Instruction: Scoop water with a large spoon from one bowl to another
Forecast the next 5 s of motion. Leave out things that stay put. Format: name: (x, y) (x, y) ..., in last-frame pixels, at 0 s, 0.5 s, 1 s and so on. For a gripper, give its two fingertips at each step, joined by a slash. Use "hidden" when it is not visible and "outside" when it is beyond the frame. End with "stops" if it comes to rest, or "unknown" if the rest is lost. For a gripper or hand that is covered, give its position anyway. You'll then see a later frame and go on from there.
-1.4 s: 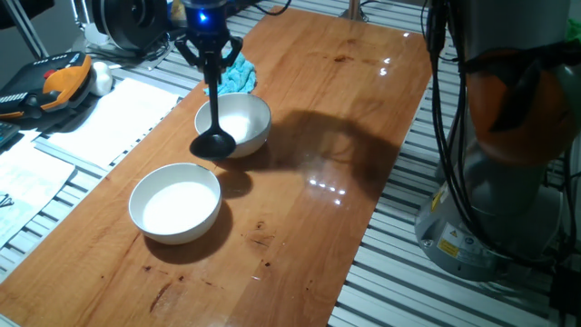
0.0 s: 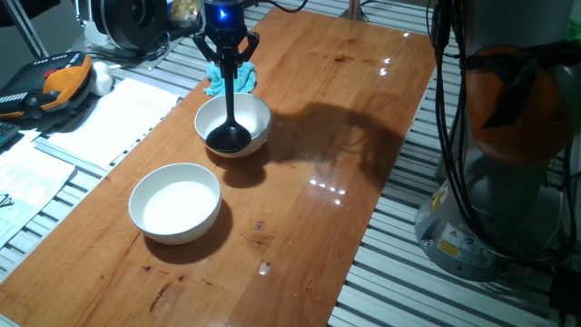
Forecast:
black ladle: (230, 113) (226, 112) (223, 112) (220, 112) (219, 112) (218, 112) (218, 112) (220, 112) (219, 112) (218, 110) (217, 104)
gripper: (224, 74)/(233, 75) (220, 73)/(229, 73) (216, 71)/(226, 71) (214, 71)/(224, 71) (213, 72)/(222, 72) (213, 72)/(222, 72) (213, 72)/(223, 72) (213, 72)/(222, 72) (213, 72)/(222, 72) (213, 72)/(222, 72) (213, 66)/(222, 66)

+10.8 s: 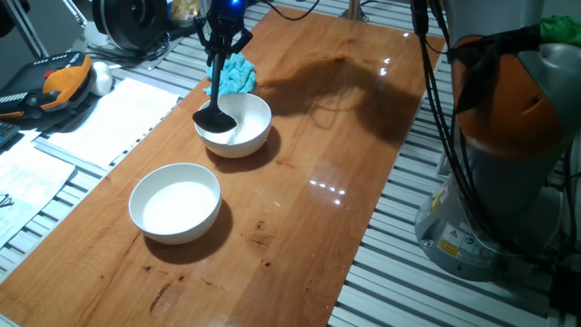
black ladle: (215, 100) (213, 98) (215, 98) (218, 98) (227, 96) (231, 95) (235, 94) stops
gripper: (209, 65)/(218, 67) (209, 64)/(218, 67) (209, 64)/(218, 67) (212, 63)/(221, 65) (217, 61)/(226, 62) (218, 61)/(227, 60) (218, 61)/(227, 59) (217, 61)/(226, 58) (215, 61)/(223, 58) stops

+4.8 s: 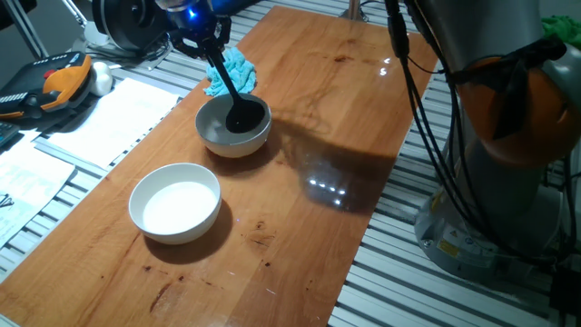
black ladle: (235, 97) (239, 95) (240, 94) (242, 93) stops

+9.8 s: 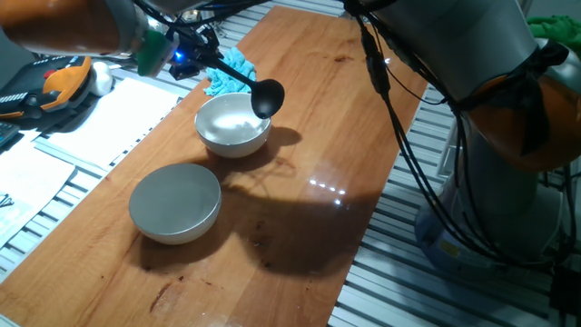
black ladle: (250, 84) (250, 84) (251, 83) (250, 83) (250, 84) (250, 84) (248, 87) (243, 94) (239, 95) (230, 96) (217, 98)

